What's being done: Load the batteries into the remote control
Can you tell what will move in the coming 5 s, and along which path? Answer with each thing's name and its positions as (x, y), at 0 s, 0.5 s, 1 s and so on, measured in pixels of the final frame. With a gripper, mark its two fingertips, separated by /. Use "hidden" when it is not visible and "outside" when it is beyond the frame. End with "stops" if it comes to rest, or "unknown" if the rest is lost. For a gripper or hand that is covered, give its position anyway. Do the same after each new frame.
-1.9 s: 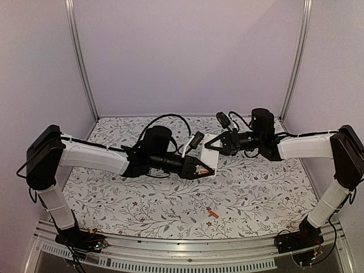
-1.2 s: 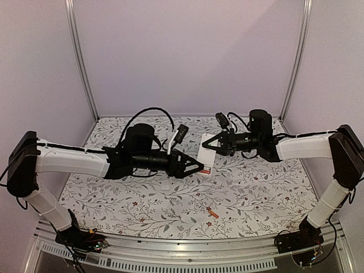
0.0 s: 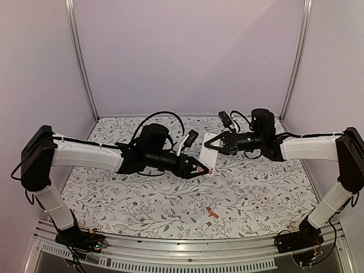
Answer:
white remote control: (209, 154) (224, 150) (233, 157) (236, 158) (238, 157) (239, 155) (239, 155) (240, 156) stops
orange battery: (206, 171) (220, 166) (230, 172) (232, 173) (234, 172) (235, 171) stops
robot's left gripper: (201, 168)/(208, 171) (190, 158)/(198, 173) (216, 203)/(213, 216) (216, 212)/(212, 222) (217, 214)/(214, 221) (208, 214)/(208, 216) (189, 178)/(191, 179) (177, 163)/(179, 163) (184, 182)/(185, 181) (188, 189)/(190, 187) (184, 184)/(194, 177)
robot's right gripper: (205, 146)/(206, 147) (222, 141)/(223, 142) (233, 148)/(234, 149) (235, 150)/(236, 150) (239, 147)/(239, 148) stops

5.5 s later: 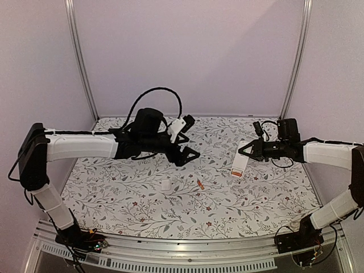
white remote control: (241, 159) (241, 159) (241, 159) (241, 159) (235, 160) (228, 161) (219, 166) (213, 169) (212, 170) stops
orange battery: (237, 174) (236, 174) (236, 174) (237, 173) (231, 175) (224, 176) (214, 180) (208, 182) (207, 183) stops
orange battery: (200, 185) (198, 186) (198, 186) (198, 189) (198, 182) (204, 172) (206, 175) (206, 179) hidden hidden (204, 178)
robot's left gripper: (189, 142)/(200, 157) (199, 171)/(194, 185) (196, 181)/(191, 192) (198, 186)/(195, 191) (193, 193)/(193, 195) (199, 171)/(199, 172) (202, 171)/(202, 173) (199, 178)/(199, 180) (200, 180)/(200, 181) (201, 176)/(200, 183) (199, 170)/(196, 183)
robot's right gripper: (240, 151)/(241, 152) (239, 151)/(241, 152) (240, 151)/(242, 152) (240, 151)/(242, 152) (238, 151)/(239, 152) (227, 152)/(228, 153) (213, 157)/(214, 158) (209, 159)/(210, 161) stops

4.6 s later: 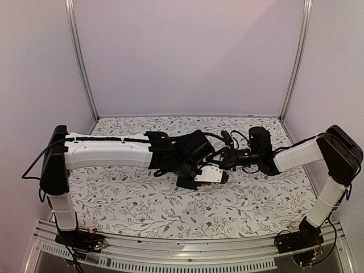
white remote control: (210, 170) (210, 169) (209, 160) (208, 152) (203, 150) (200, 151) (200, 151) (200, 152) (198, 149) (195, 144) (194, 142)
orange battery: (205, 183) (204, 181) (204, 174) (202, 167) (198, 167) (196, 168) (196, 169) (197, 169) (196, 166) (194, 161) (193, 159)
orange battery: hidden (204, 178) (205, 171) (204, 165) (199, 164) (197, 165) (197, 166) (197, 166) (196, 163) (194, 158) (193, 156)
robot's left gripper: (201, 175)/(199, 183) (198, 167)/(196, 182) (174, 139)/(185, 165) (180, 137)/(188, 140) (192, 147)/(196, 146) (199, 152)/(202, 150) (202, 155)/(204, 154) (203, 154)/(204, 153) (199, 150)/(200, 149) (196, 146)/(197, 145) (194, 143)/(196, 142)
robot's right gripper: (207, 160)/(207, 161) (206, 158)/(207, 160) (210, 149)/(210, 151) (207, 143)/(207, 144) (201, 141)/(200, 142) (198, 140)/(197, 142) (197, 142)/(197, 143) (200, 141)/(201, 147) (204, 143)/(207, 150) (195, 153)/(202, 160) (188, 155)/(195, 162)

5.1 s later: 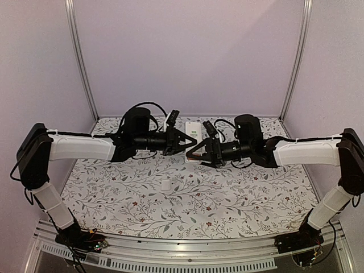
white remote control: (193, 142) (193, 143) (192, 144) (191, 143) (190, 142) (190, 140) (191, 139) (195, 148) (198, 156) (202, 159) (202, 171)
orange battery: (193, 159) (193, 160) (192, 160) (192, 159) (191, 158) (191, 157) (191, 156) (192, 166) (193, 175) (195, 176) (195, 185)
orange battery: (193, 156) (193, 157) (192, 157) (192, 156) (191, 155) (191, 153) (191, 153) (192, 163) (193, 172) (196, 173) (196, 182)
robot's left gripper: (194, 143)/(196, 142) (194, 144)/(195, 143) (193, 146)/(195, 144) (192, 145)/(193, 143) (191, 142)/(192, 141) (191, 141)/(192, 140) (192, 141)/(192, 139) (194, 151)/(194, 150) (201, 160)/(201, 160) (198, 159)/(201, 159) (176, 150)/(190, 151)
robot's right gripper: (187, 155)/(194, 161) (185, 156)/(192, 162) (186, 156)/(191, 161) (186, 157)/(190, 161) (187, 157)/(189, 159) (189, 154)/(192, 158) (192, 152)/(193, 155) (204, 136)/(204, 141) (201, 143)/(201, 145) (203, 145)/(203, 146) (203, 161)/(205, 162)

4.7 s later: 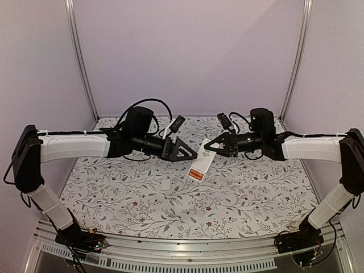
white remote control: (203, 160) (201, 177) (202, 182) (209, 185) (207, 190) (206, 192) (206, 193) (206, 193) (206, 193) (202, 191) (196, 185)
orange battery: (196, 176) (195, 189) (194, 193) (197, 192) (192, 194) (192, 194) (192, 194) (192, 194) (192, 194) (188, 192) (182, 185)
orange battery: (197, 173) (196, 187) (195, 190) (199, 190) (195, 193) (195, 194) (195, 194) (195, 194) (195, 194) (191, 192) (185, 185)
white battery cover: (166, 185) (166, 185) (166, 185) (166, 185) (166, 185) (166, 185) (166, 185) (166, 185) hidden hidden (155, 169)
robot's left gripper: (188, 156)/(196, 156) (171, 153)/(186, 155) (167, 152)/(183, 154) (159, 156)/(177, 159) (157, 165)/(170, 170) (166, 178)/(176, 181) (168, 182)/(174, 185) (169, 184)/(170, 185) (166, 181)/(166, 181) (162, 173)/(162, 173) (155, 169)/(155, 169)
robot's right gripper: (206, 147)/(206, 149) (203, 165)/(204, 166) (203, 171)/(208, 174) (214, 175)/(220, 179) (213, 186)/(222, 189) (217, 194)/(228, 197) (225, 189)/(239, 190) (223, 194)/(238, 191) (214, 202)/(229, 194) (201, 202)/(222, 192) (194, 195)/(213, 188)

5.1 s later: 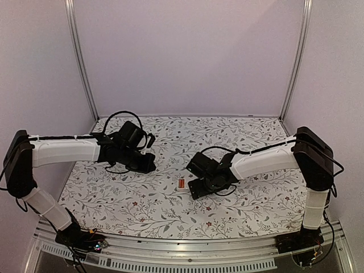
white battery cover: (155, 169) (159, 159) (163, 135) (164, 156) (166, 176) (170, 185) (171, 186) (174, 176) (180, 162) (179, 160) (177, 161)
robot's left gripper: (155, 169)/(155, 169) (159, 158)/(159, 158) (163, 135)/(163, 135) (154, 158)/(154, 158) (160, 182)/(160, 182) (162, 188)/(162, 188) (164, 189)/(163, 189) (176, 180)/(161, 188) (141, 132)/(144, 165) (163, 153)/(163, 189) (172, 157)/(168, 186)
robot's right gripper: (193, 192)/(212, 186) (192, 189)/(213, 182) (194, 154)/(214, 143) (188, 165)/(188, 142) (184, 179)/(176, 152) (179, 192)/(173, 176) (176, 187)/(173, 181) (174, 186)/(173, 184) (189, 157)/(189, 157) (182, 154)/(182, 155) (177, 157)/(177, 157)

